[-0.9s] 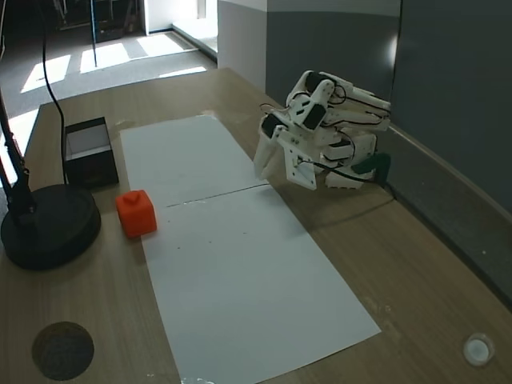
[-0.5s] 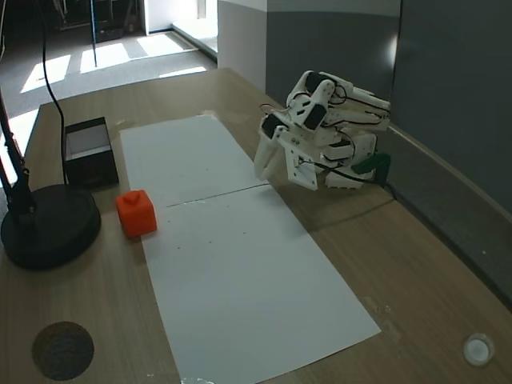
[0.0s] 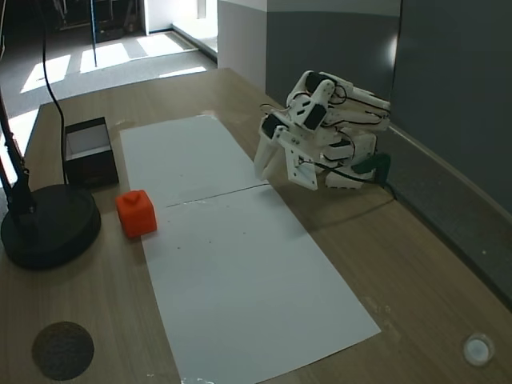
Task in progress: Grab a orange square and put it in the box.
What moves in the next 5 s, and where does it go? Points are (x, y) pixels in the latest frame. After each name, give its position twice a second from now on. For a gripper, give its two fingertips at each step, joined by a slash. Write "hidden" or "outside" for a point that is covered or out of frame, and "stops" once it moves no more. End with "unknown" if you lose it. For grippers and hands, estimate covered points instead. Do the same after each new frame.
orange cube: (136, 214) (136, 214) (136, 214) (136, 214) (136, 214) (136, 214) (136, 214) (132, 200) (116, 159) (93, 110) (85, 110)
white robot gripper: (257, 175)/(262, 178) (257, 175)/(262, 178) (257, 175)/(262, 178) (229, 119)/(243, 138) (183, 148)/(206, 162) (138, 178)/(169, 186) (112, 202)/(148, 207) (112, 198)/(144, 204) (102, 156)/(126, 165) (82, 103)/(100, 119) (75, 90)/(91, 109)

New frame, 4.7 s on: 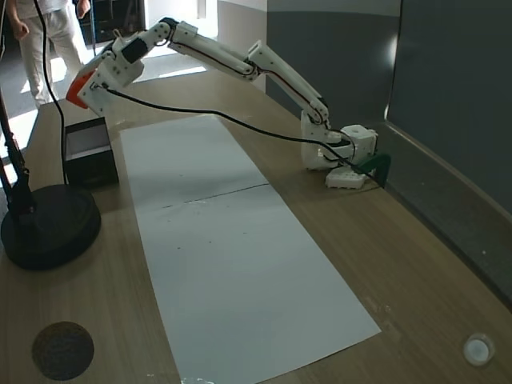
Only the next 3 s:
orange cube: (84, 90) (86, 124) (88, 158) (91, 158) stops
white robot gripper: (74, 82)/(90, 101) (76, 95)/(92, 114) (78, 107)/(95, 127) outside outside outside (276, 34)/(276, 40)

